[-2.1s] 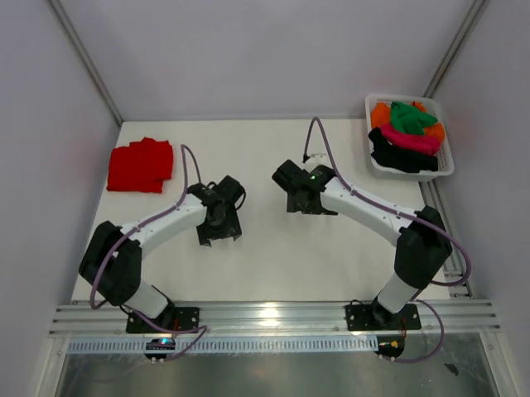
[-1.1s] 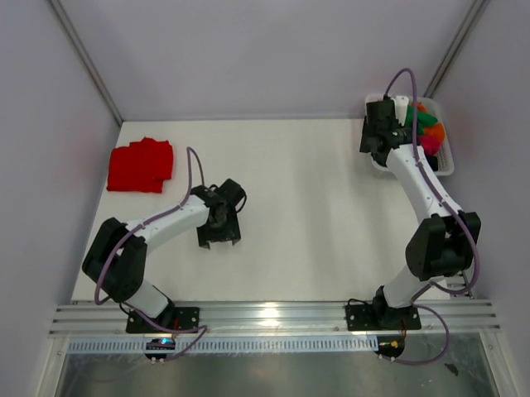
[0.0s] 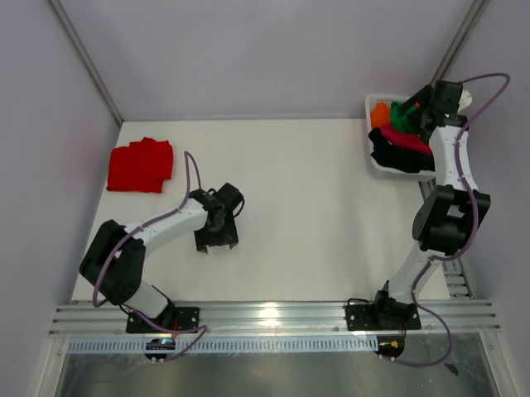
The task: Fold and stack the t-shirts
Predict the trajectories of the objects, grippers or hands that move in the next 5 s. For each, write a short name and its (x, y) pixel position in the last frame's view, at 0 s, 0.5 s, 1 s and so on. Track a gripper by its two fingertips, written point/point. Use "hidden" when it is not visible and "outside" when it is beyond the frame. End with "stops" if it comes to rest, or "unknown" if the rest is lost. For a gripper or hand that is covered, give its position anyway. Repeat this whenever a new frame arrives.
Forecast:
robot's right gripper: (400, 112)/(416, 132) (396, 121)/(406, 143) (407, 130)/(417, 153) (407, 135)/(417, 159) (407, 133)/(417, 155) (421, 115)/(431, 138) (414, 131)/(421, 149) (415, 142)/(415, 142) (413, 140)/(422, 156) (410, 123)/(418, 138) (412, 108)/(419, 123)

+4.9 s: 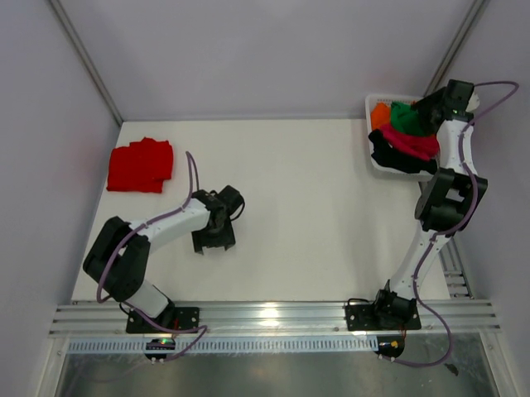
green t-shirt: (412, 119) (410, 120) (409, 121) (399, 106) (371, 107) (352, 134) (318, 217) (312, 250) (276, 221) (239, 192) (273, 239)
robot's left gripper: (203, 252)/(224, 248) (200, 250)/(221, 246) (200, 250)/(221, 246) (209, 250)/(228, 246) (209, 241)/(229, 238) (218, 244)/(236, 242) (224, 236)/(241, 234) (222, 223)/(240, 220) (218, 222)/(236, 220) (218, 222)/(236, 220) (213, 221)/(232, 220)
robot's right gripper: (412, 109)/(419, 124) (407, 120)/(412, 129) (404, 131)/(404, 132) (406, 87)/(406, 87) (371, 80)/(371, 80) (387, 62)/(387, 62) (348, 158)/(348, 159) (336, 206)/(337, 206) (276, 202)/(276, 202) (263, 162)/(262, 162) (298, 191)/(308, 194)

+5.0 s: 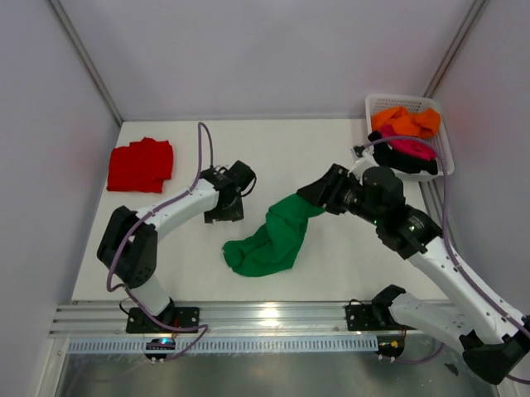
green t-shirt: (274, 240) (284, 246) (284, 246) (284, 246) (284, 246) (284, 246) (275, 238) (241, 196) (207, 180) (213, 185) (214, 167)
robot's left gripper: (213, 221)/(232, 220) (214, 222)/(233, 220) (227, 243)/(245, 238) (224, 255)/(241, 247) (233, 254)/(249, 245) (249, 246)/(249, 246) (246, 219)/(246, 219) (227, 153)/(227, 153) (194, 120)/(194, 120) (179, 110)/(179, 110) (196, 106)/(196, 106)
robot's right gripper: (298, 191)/(308, 194) (327, 197)/(340, 203) (297, 225)/(311, 227) (294, 224)/(308, 226) (293, 224)/(307, 225) (293, 230)/(306, 232) (293, 233)/(306, 234) (294, 237)/(307, 238) (292, 240)/(306, 241) (290, 244)/(303, 245) (284, 242)/(298, 243)

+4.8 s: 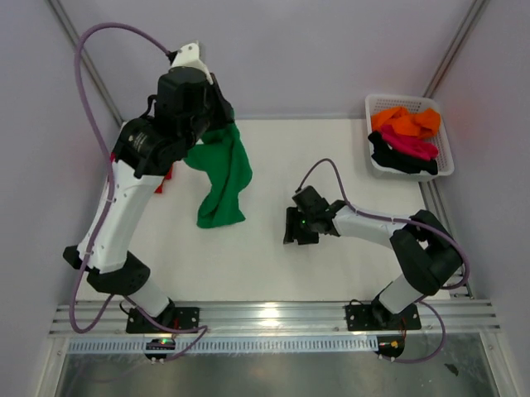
green t-shirt: (222, 170) (197, 161) (234, 172) (209, 163) (246, 163) (234, 174) (224, 192) (239, 201) (276, 198) (291, 202) (288, 207)
robot's left gripper: (227, 104)/(227, 104) (215, 92)/(215, 92) (200, 121)/(200, 121) (229, 115)/(229, 115) (231, 101)/(231, 101) (220, 109)/(220, 109) (207, 171)/(207, 171) (258, 172)/(258, 172) (302, 135)/(302, 135) (215, 166)/(245, 165) (193, 185)/(224, 183)
robot's right gripper: (285, 242)/(298, 243) (283, 242)/(297, 243) (277, 240)/(290, 241) (272, 239)/(285, 240) (268, 240)/(281, 240) (263, 239)/(275, 240) (267, 212)/(280, 212) (270, 214)/(283, 213) (257, 224)/(269, 222) (246, 233)/(259, 230) (258, 219)/(273, 218)

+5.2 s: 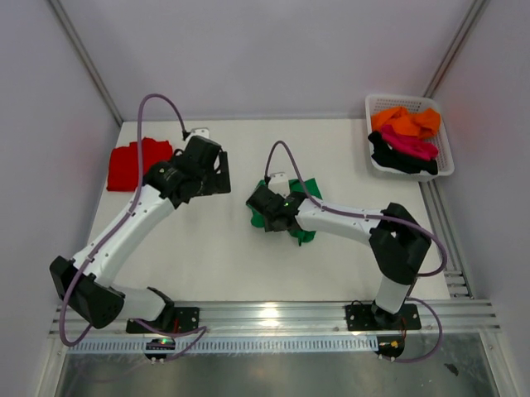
green t-shirt: (288, 207) (288, 207) (288, 207) (288, 207) (288, 207) (286, 199) (288, 157) (330, 173) (354, 237) (356, 241) (356, 241)
robot's left gripper: (193, 187)/(223, 184) (197, 190)/(227, 187) (198, 193)/(228, 190) (199, 193)/(229, 190) (199, 194)/(229, 191) (202, 200)/(230, 197) (207, 207)/(235, 203) (213, 209)/(240, 206) stops
robot's right gripper: (273, 223)/(288, 221) (271, 223)/(286, 220) (297, 233)/(311, 232) (303, 240)/(304, 240) (298, 236)/(298, 236) (289, 185)/(289, 185) (316, 55)/(316, 55) (359, 25)/(359, 25) (211, 103)/(211, 103) (287, 173)/(305, 172) (286, 222)/(303, 218)

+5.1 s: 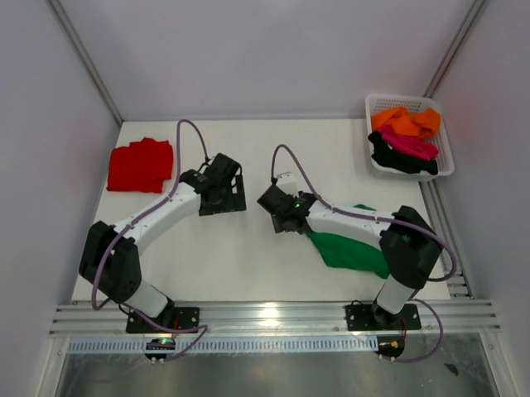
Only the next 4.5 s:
green t-shirt: (356, 241) (356, 241) (356, 241) (356, 241) (355, 240) (301, 178) (278, 150) (292, 190) (296, 198) (299, 195)
robot's left gripper: (214, 212)/(240, 209) (207, 209)/(234, 206) (200, 198)/(228, 193) (197, 195)/(226, 189) (197, 200)/(223, 195) (207, 219)/(231, 216) (219, 219)/(241, 216) (220, 213)/(243, 211) (222, 217)/(244, 216) (234, 203)/(254, 200)
robot's right gripper: (283, 223)/(300, 219) (271, 213)/(286, 208) (284, 199)/(298, 195) (285, 201)/(294, 199) (286, 202)/(286, 202) (255, 89)/(255, 89) (327, 59)/(327, 59) (298, 130)/(298, 130) (328, 126)/(328, 126) (343, 129)/(343, 129)

